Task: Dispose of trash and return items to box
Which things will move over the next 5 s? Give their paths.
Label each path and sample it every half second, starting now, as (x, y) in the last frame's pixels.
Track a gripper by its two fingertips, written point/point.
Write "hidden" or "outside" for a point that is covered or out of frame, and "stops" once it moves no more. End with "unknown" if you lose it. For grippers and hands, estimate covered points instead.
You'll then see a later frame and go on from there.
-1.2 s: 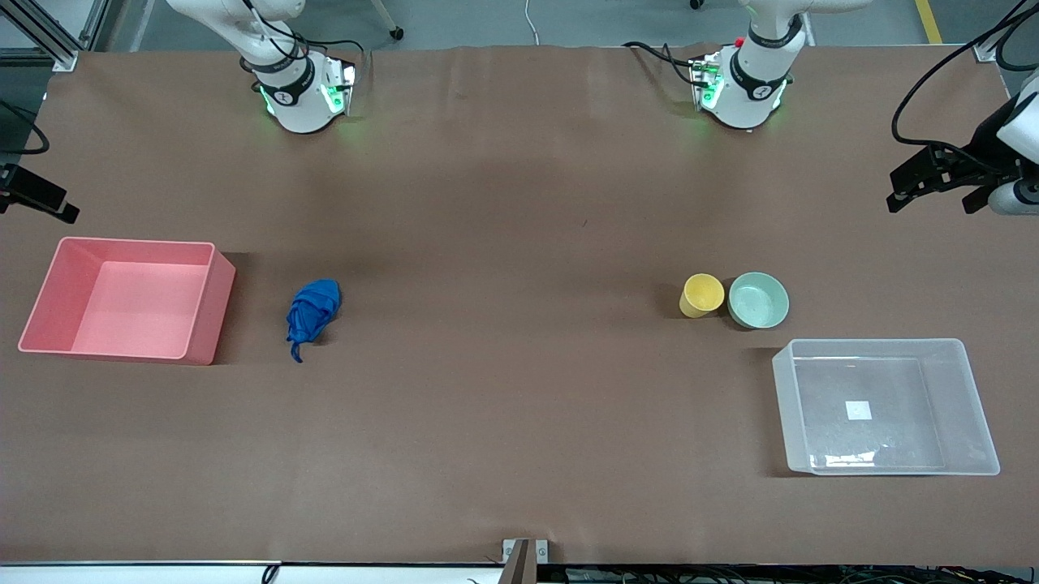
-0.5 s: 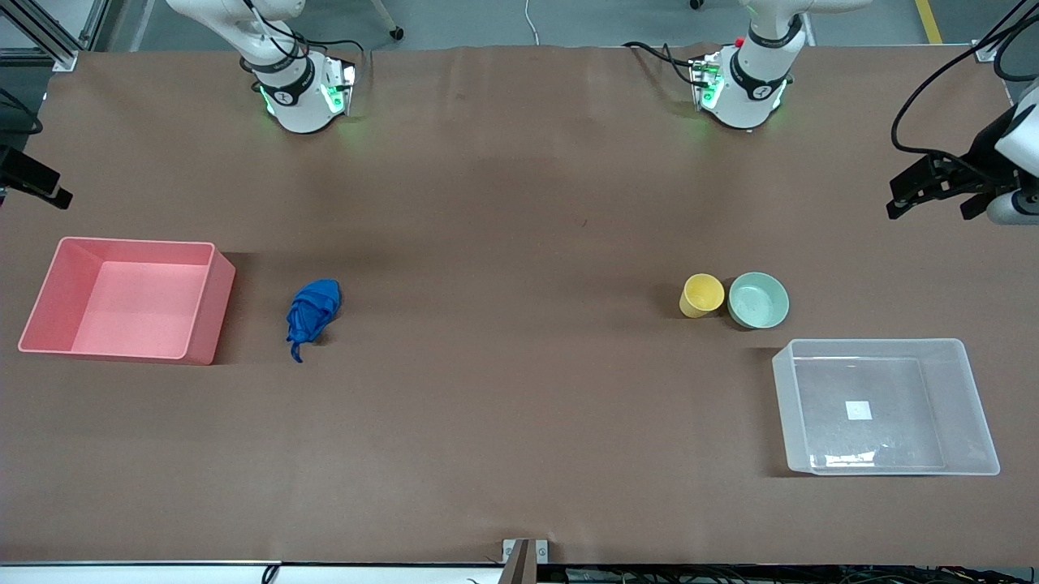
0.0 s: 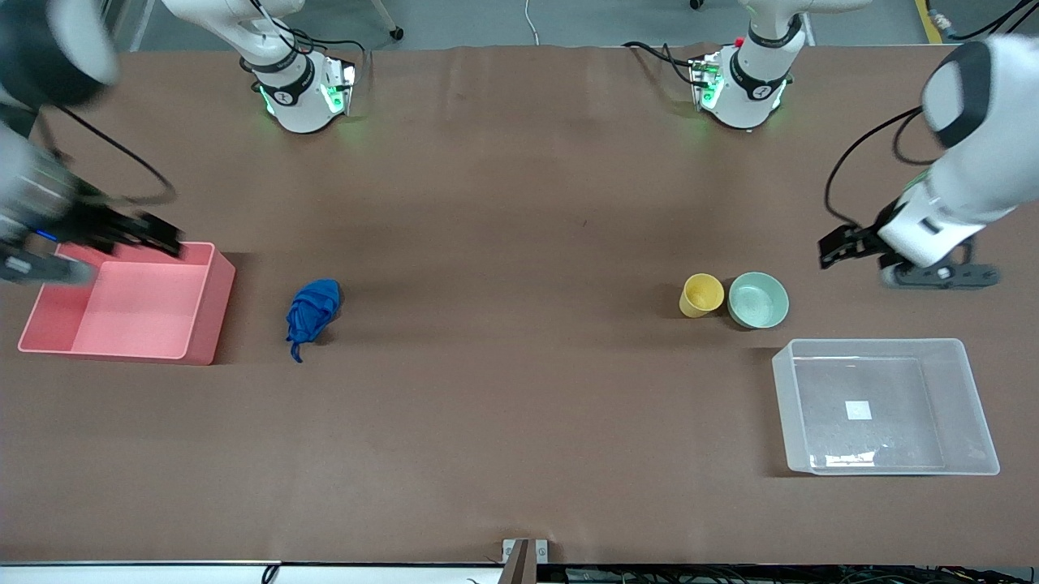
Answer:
crumpled blue cloth: (313, 313) (313, 313) (313, 313) (315, 313) (281, 304) (171, 282) (94, 276) (124, 289) (155, 302) stops
green bowl: (758, 300) (758, 300) (758, 300) (757, 294) (782, 288) (839, 315) (856, 375) (844, 386) (832, 397) stops
robot's left gripper: (826, 264)/(880, 265) (770, 291)/(814, 292) (755, 301)/(793, 301) (766, 302)/(778, 302) (792, 284)/(795, 284) (877, 319)/(880, 319) (871, 390)/(875, 390) (853, 399)/(857, 399) (865, 405)/(897, 404) (791, 316)/(840, 323) (724, 288)/(766, 299)
robot's right gripper: (116, 248)/(177, 251) (252, 304)/(299, 304) (280, 318)/(321, 317) (303, 317)/(316, 317) (302, 311)/(308, 311) (134, 282)/(141, 282) (97, 287)/(103, 287) (137, 306)/(158, 306) (92, 295)/(143, 299) (103, 259)/(161, 269) (22, 204)/(84, 217)

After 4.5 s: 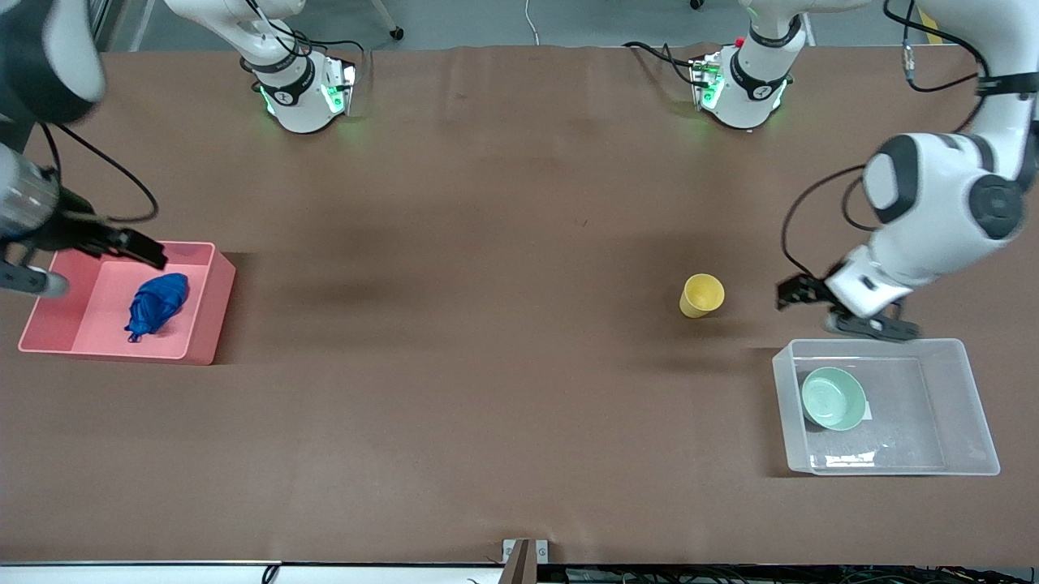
yellow cup: (701, 295) (701, 295) (701, 296) (709, 299) (767, 319) (861, 368) (854, 387) (849, 396) stops
robot's left gripper: (782, 309)/(831, 316) (721, 289)/(763, 300) (705, 299)/(730, 306) (715, 304)/(717, 305) (797, 327)/(798, 327) (888, 374)/(889, 374) (867, 397)/(872, 397) (876, 406)/(918, 411) (906, 353)/(965, 356) (932, 270)/(997, 272) (948, 234)/(1021, 234)
robot's right gripper: (102, 253)/(160, 264) (21, 205)/(84, 217) (31, 211)/(95, 219) (32, 208)/(97, 214) (11, 199)/(80, 204) stops

